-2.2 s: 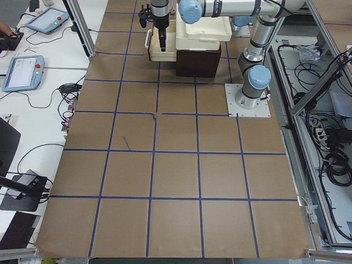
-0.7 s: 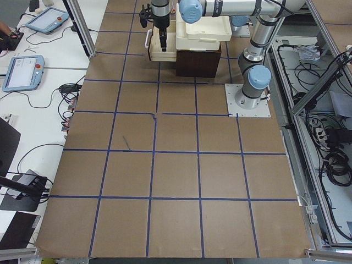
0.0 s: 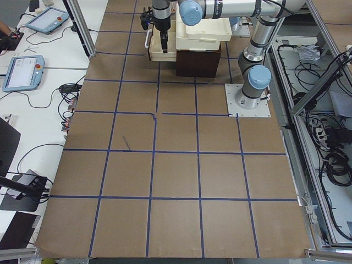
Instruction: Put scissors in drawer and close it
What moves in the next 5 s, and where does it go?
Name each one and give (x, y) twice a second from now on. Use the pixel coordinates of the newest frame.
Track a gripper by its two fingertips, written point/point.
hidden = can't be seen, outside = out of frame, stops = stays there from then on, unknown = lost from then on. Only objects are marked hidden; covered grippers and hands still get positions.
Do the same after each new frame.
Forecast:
robot's right gripper: outside outside outside (178, 1)/(168, 0) (178, 4)/(168, 4) (177, 4)/(167, 3) (178, 4)/(169, 4) (176, 5)/(171, 5) (175, 5)/(171, 5) outside outside

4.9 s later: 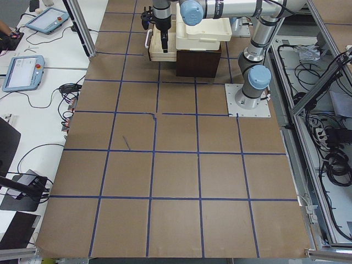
orange-handled scissors: hidden hidden hidden hidden hidden (159, 36) (160, 37) (161, 40) (162, 42) (163, 43) (163, 45)
robot's right gripper: outside outside (159, 0)/outside (160, 12)/(156, 11) (160, 23)/(156, 23) (163, 31)/(158, 31) (165, 35)/(160, 35) (166, 37)/(162, 37) stops

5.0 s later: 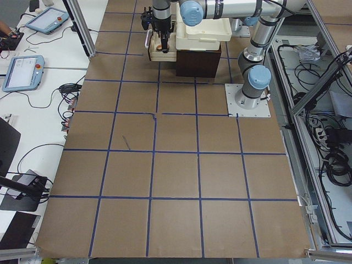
robot's left gripper: (165, 53)/(165, 41) (166, 53)/(165, 41) (166, 52)/(166, 40) (166, 53)/(166, 41) (165, 53)/(166, 41) (155, 54)/(156, 42) (139, 54)/(140, 41) (133, 62)/(133, 50) (137, 60)/(137, 48) (145, 58)/(144, 46) (148, 58)/(147, 46)
robot's right gripper: (168, 37)/(161, 37) (165, 26)/(156, 24) (162, 1)/outside outside outside outside outside outside stops

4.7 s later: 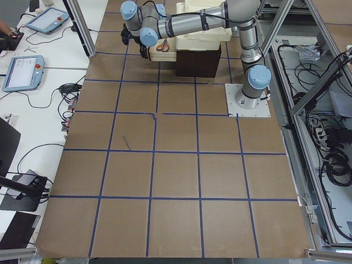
orange-handled scissors: (163, 45) (164, 45) (164, 45) (165, 45) (167, 45) (170, 46) (174, 46) (177, 46) hidden hidden hidden
light wooden drawer with white handle: (163, 42) (164, 42) (164, 42) (165, 43) (167, 43) (171, 43) (175, 43) (179, 43) (182, 43) (186, 43) (188, 43)
robot's left gripper: (147, 58)/(147, 46) (144, 57)/(145, 45) (144, 60)/(145, 48) (148, 62)/(148, 50) (152, 61)/(152, 49) (155, 61)/(155, 49) (158, 60)/(158, 48) (163, 58)/(163, 46) (167, 59)/(166, 47) (170, 58)/(170, 46) (175, 57)/(175, 45)

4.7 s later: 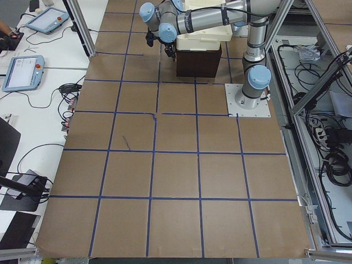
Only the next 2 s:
robot's left gripper: (174, 57)/(173, 45) (176, 58)/(176, 46) (170, 55)/(169, 43) (153, 48)/(154, 37) (151, 45)/(152, 33)

